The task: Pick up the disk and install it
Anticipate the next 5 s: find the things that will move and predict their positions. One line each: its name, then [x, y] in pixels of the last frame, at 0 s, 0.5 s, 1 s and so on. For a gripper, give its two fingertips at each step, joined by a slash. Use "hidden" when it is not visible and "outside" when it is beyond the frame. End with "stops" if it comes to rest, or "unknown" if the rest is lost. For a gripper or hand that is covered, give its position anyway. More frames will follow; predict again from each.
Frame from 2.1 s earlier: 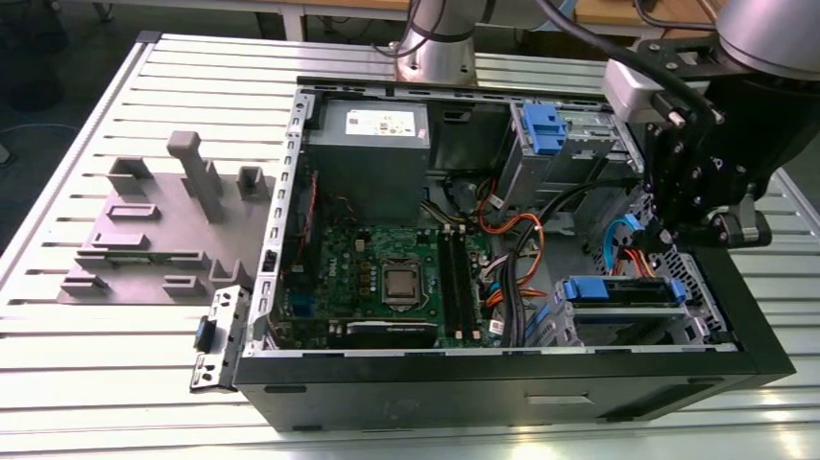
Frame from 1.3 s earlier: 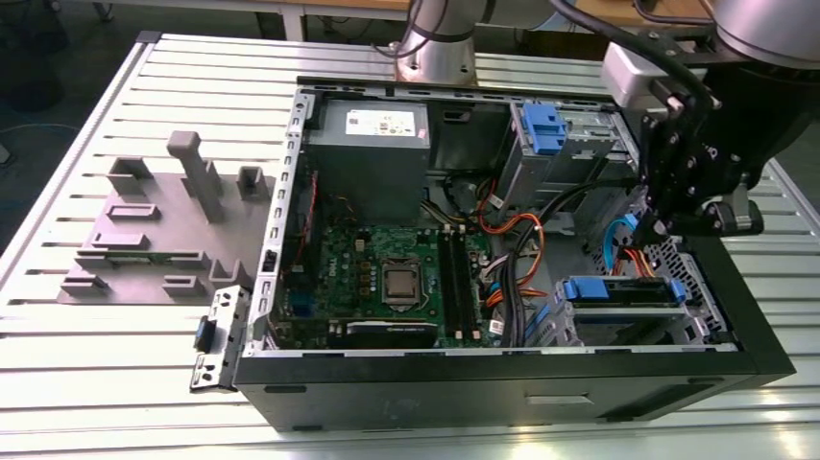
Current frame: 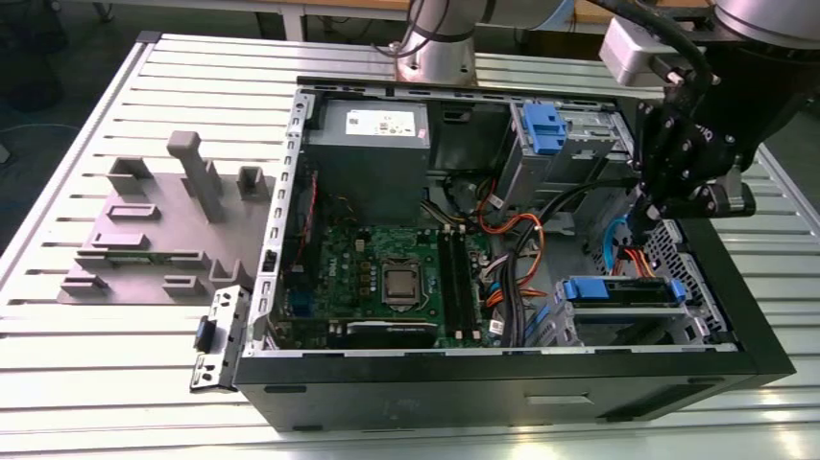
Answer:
gripper: [640, 225]/[640, 225] [640, 224]/[640, 225] [641, 222]/[644, 228] [639, 221]/[646, 233] [638, 227]/[644, 239] [635, 232]/[642, 243] [632, 236]/[638, 248] [629, 240]/[635, 251] stops

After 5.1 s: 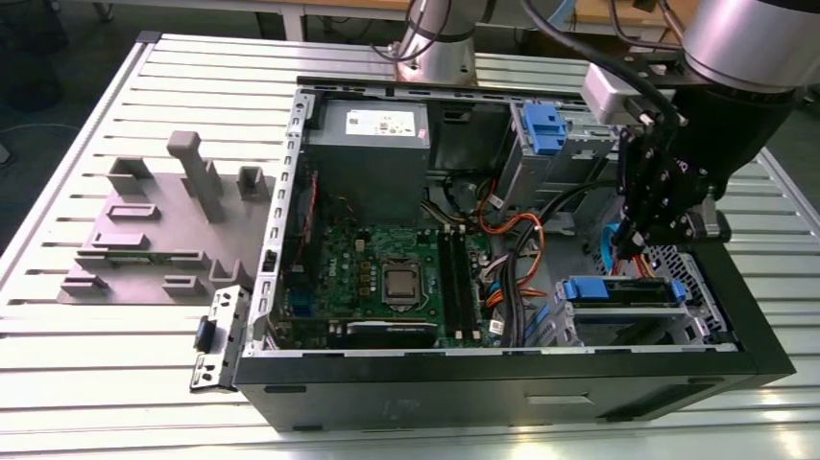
gripper: [625, 246]/[628, 250] [626, 251]/[629, 256] [626, 255]/[628, 261] [626, 258]/[628, 263] [628, 263]/[630, 268] [629, 267]/[631, 273] [630, 271]/[632, 276] stops

